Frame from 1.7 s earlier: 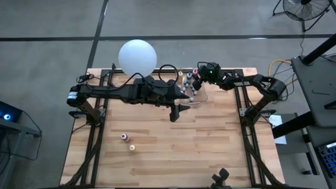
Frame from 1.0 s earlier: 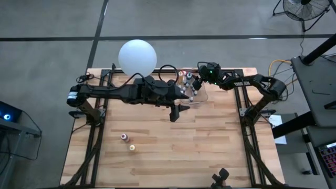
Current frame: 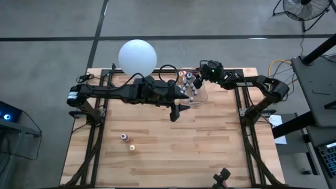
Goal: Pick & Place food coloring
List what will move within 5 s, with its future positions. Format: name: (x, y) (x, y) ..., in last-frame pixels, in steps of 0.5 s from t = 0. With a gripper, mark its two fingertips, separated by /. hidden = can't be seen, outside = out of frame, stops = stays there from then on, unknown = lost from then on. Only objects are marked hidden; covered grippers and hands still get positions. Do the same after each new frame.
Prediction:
robot's left gripper: (186, 95)/(187, 103) (184, 94)/(186, 102) (172, 97)/(175, 104) (154, 113)/(156, 121) (142, 124)/(144, 131) (134, 137)/(135, 144) (132, 146)/(135, 152) (130, 150)/(134, 155) (127, 149)/(131, 154) (129, 150)/(133, 155) (131, 150)/(135, 154)
robot's right gripper: (192, 73)/(195, 69) (192, 66)/(195, 62) (189, 80)/(190, 75) (187, 97)/(187, 91) (187, 104)/(187, 98) (187, 103)/(186, 98) (187, 105)/(187, 99) stops

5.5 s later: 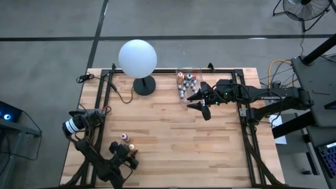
yellow food coloring bottle: (133, 149) (133, 149) (134, 150) (136, 141) (144, 129) (156, 120) (162, 116) (163, 111) (165, 113) stops
robot's left gripper: (133, 147)/(138, 152) (135, 147)/(139, 151) (138, 149)/(140, 151) (141, 141)/(142, 143) (147, 128)/(149, 131) (160, 120)/(161, 122) (165, 115)/(166, 118) (166, 110)/(167, 113) (168, 113)/(169, 115) stops
robot's right gripper: (187, 106)/(187, 100) (187, 104)/(187, 99) (186, 103)/(187, 98) (186, 106)/(186, 100) (187, 110)/(186, 102) (189, 112)/(187, 103) (185, 113)/(184, 104) (171, 113)/(170, 104) (163, 117)/(162, 108) stops

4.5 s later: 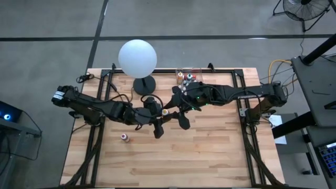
yellow food coloring bottle: (165, 113) (165, 112) (171, 105) (183, 85) (186, 82) (188, 87) (188, 91) (186, 95) (184, 99) stops
robot's left gripper: (168, 113)/(169, 116) (168, 113)/(169, 116) (165, 107)/(168, 115) (163, 105)/(167, 113) (162, 103)/(166, 111) stops
robot's right gripper: (164, 116)/(163, 110) (163, 115)/(163, 111) (167, 110)/(166, 106) (181, 85)/(181, 82) (184, 81)/(185, 78) (185, 88)/(186, 85) (188, 92)/(188, 90) (184, 96)/(183, 93) (183, 100)/(182, 97) (182, 103)/(181, 100) (182, 103)/(180, 99)

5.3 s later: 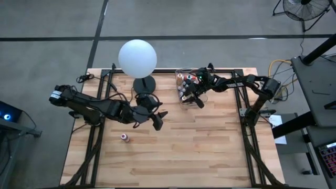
robot's left gripper: (161, 102)/(166, 109) (161, 102)/(166, 109) (161, 102)/(166, 109) (161, 102)/(166, 109) (161, 102)/(166, 109) (161, 102)/(166, 109) (151, 107)/(154, 116) (137, 121)/(138, 130) (127, 124)/(128, 133) (123, 129)/(125, 136) (122, 135)/(126, 140)
robot's right gripper: (182, 102)/(181, 99) (182, 103)/(180, 99) (182, 102)/(181, 99) (183, 100)/(181, 98) (183, 102)/(181, 99) (184, 100)/(182, 95) (187, 95)/(185, 89) (184, 107)/(182, 101) (177, 121)/(175, 115) (172, 127)/(170, 121) (172, 127)/(170, 120)

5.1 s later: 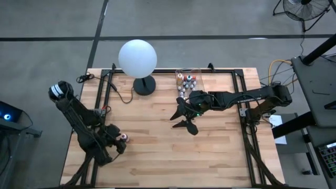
purple food coloring bottle: (125, 138) (125, 139) (127, 139) (128, 139) (130, 139) (131, 139) (137, 133) (147, 121) (156, 119) (162, 116) (165, 114)
robot's left gripper: (122, 136)/(126, 141) (124, 140)/(130, 143) (128, 139)/(133, 142) (128, 139)/(134, 142) (131, 138)/(136, 141) (134, 140)/(136, 142) (137, 134)/(139, 136) (146, 118)/(148, 121) (157, 115)/(158, 119) (163, 112)/(164, 116) (167, 110)/(168, 114)
robot's right gripper: (172, 127)/(170, 120) (173, 127)/(171, 121) (173, 127)/(171, 121) (173, 127)/(171, 121) (173, 127)/(171, 120) (173, 126)/(171, 120) (169, 123)/(167, 117) (166, 118)/(164, 111) (165, 113)/(164, 105) (164, 113)/(163, 106) (163, 115)/(162, 108)

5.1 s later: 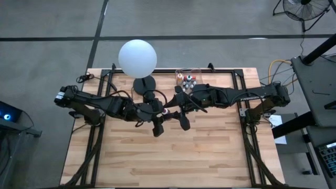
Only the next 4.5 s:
purple food coloring bottle: (165, 113) (166, 113) (165, 112) (172, 106) (184, 91) (195, 83) (197, 84) stops
robot's left gripper: (167, 110)/(168, 114) (167, 110)/(169, 114) (166, 110)/(167, 114) (161, 103)/(164, 113) (156, 100)/(160, 109) (147, 92)/(152, 100) (139, 90)/(145, 95) stops
robot's right gripper: (163, 115)/(162, 108) (163, 115)/(162, 108) (163, 113)/(163, 109) (170, 108)/(170, 104) (181, 89)/(182, 86) (194, 80)/(196, 77) (197, 81)/(199, 79) (196, 81)/(198, 79) (196, 82)/(198, 80) (194, 84)/(196, 82)

